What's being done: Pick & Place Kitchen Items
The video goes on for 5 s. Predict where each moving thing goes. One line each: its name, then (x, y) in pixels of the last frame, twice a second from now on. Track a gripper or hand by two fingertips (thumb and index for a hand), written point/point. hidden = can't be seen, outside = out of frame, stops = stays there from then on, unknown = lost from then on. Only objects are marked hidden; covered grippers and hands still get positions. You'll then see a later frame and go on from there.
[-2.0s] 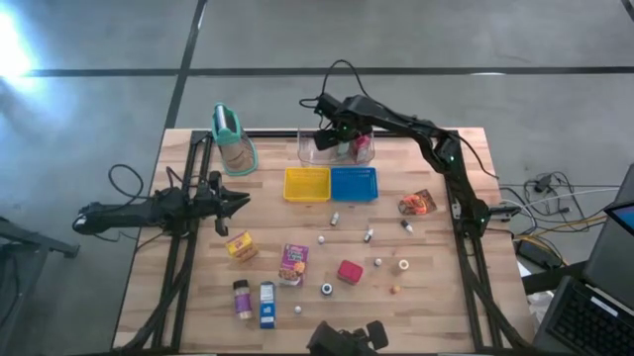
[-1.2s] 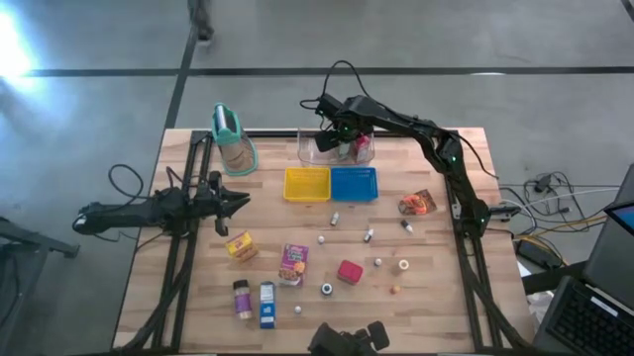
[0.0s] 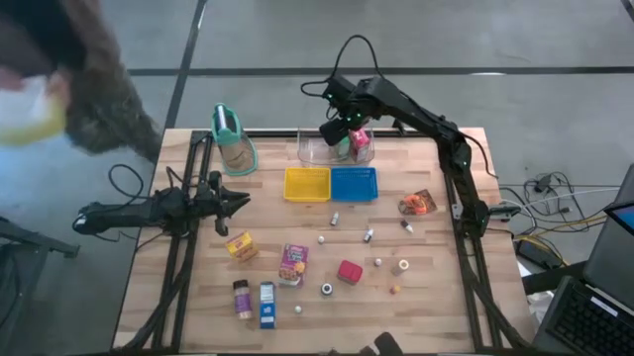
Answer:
robot's left gripper: (250, 196)/(251, 200) (250, 196)/(251, 200) (250, 197)/(251, 200) (250, 196)/(251, 200) (250, 197)/(251, 200) (250, 196)/(251, 200) (250, 197)/(251, 200) (250, 197)/(251, 200) (250, 196)/(251, 200) (247, 194)/(248, 199) (247, 206)/(244, 221)
robot's right gripper: (340, 131)/(348, 127) (344, 135)/(349, 131) (343, 152)/(345, 150) (350, 171)/(350, 171) (368, 185)/(368, 185) (368, 216)/(368, 216) (395, 211)/(395, 211) (424, 197)/(424, 197) (436, 191)/(436, 191) stops

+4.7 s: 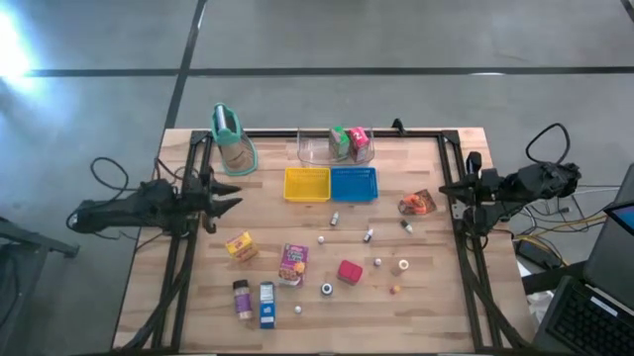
robot's left gripper: (244, 190)/(245, 201) (248, 208)/(247, 220) (244, 212)/(247, 224) (232, 222)/(238, 232) (231, 232)/(240, 246) (231, 229)/(240, 245) (232, 233)/(241, 248) (235, 236)/(243, 250) (238, 237)/(246, 251) (240, 238)/(246, 251) (243, 240)/(247, 250)

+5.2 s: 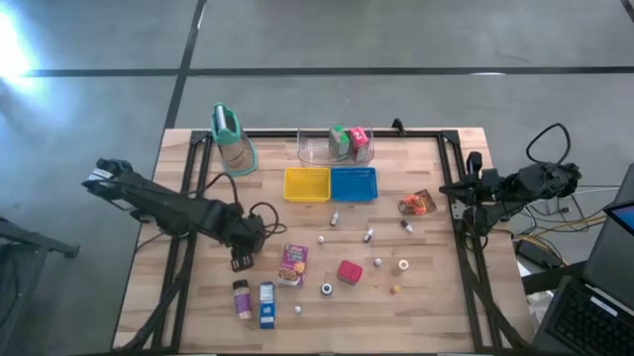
yellow box: hidden (268, 215) (296, 174) (318, 140) (316, 133) (321, 136) (326, 139) (331, 141) stops
hand on the left: outside outside outside outside (283, 354)/(291, 338) (288, 344)/(300, 327) (294, 340)/(307, 324) (300, 336)/(313, 321) (304, 336)/(314, 321) (308, 334)/(316, 320) (306, 331)/(314, 316)
robot's left gripper: (248, 236)/(250, 247) (271, 206)/(268, 216) (301, 163)/(299, 173) (312, 136)/(307, 145) (314, 126)/(307, 134) (315, 138)/(307, 144) (322, 144)/(315, 150) (320, 140)/(313, 146) (322, 140)/(314, 146) (324, 138)/(316, 146) (328, 131)/(318, 142)

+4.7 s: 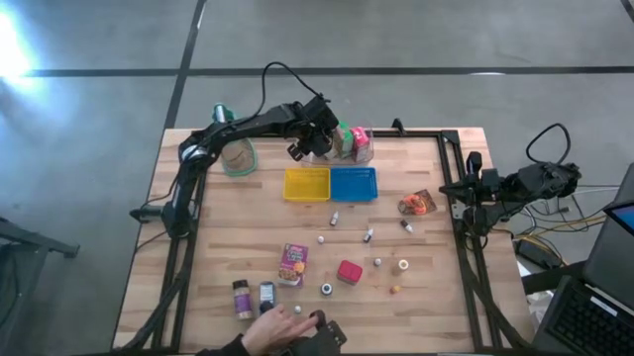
hand on the left: (309, 333)/(317, 319) (304, 329)/(312, 313) (295, 330)/(304, 312) (280, 347)/(287, 328) outside outside outside outside outside outside outside
robot's left gripper: (326, 136)/(316, 146) (331, 125)/(321, 137) (323, 108)/(315, 121) (319, 103)/(314, 120) (325, 117)/(322, 136) (326, 145)/(322, 164) (303, 181)/(302, 201) (284, 207)/(295, 223) (264, 245)/(280, 253) (260, 268)/(279, 269) (260, 286)/(279, 287)

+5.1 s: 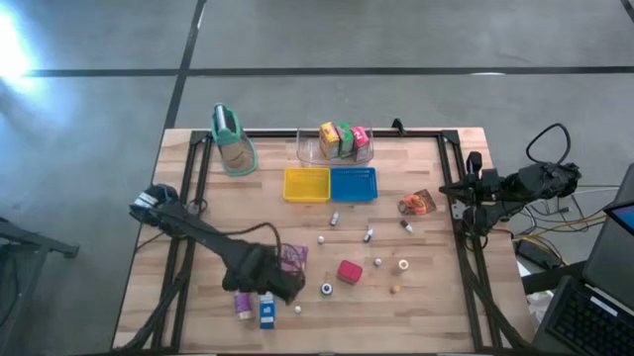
robot's left gripper: (258, 289)/(277, 290) (260, 289)/(278, 289) (260, 291)/(278, 292) (257, 295)/(275, 295) (257, 296)/(275, 296) (255, 297)/(274, 297) (259, 299)/(277, 299) (253, 302)/(271, 302) (247, 300)/(263, 301) (252, 298)/(268, 299) (257, 295)/(277, 296)

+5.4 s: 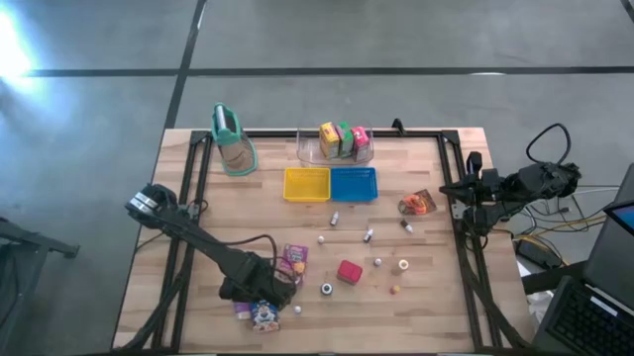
robot's left gripper: (251, 301)/(274, 303) (252, 300)/(276, 301) (256, 296)/(279, 300) (260, 290)/(281, 295) (255, 290)/(279, 298) (262, 294)/(285, 300) (256, 294)/(281, 300) (258, 295)/(283, 303) (262, 296)/(287, 304) (260, 297)/(285, 306) (257, 288)/(282, 298)

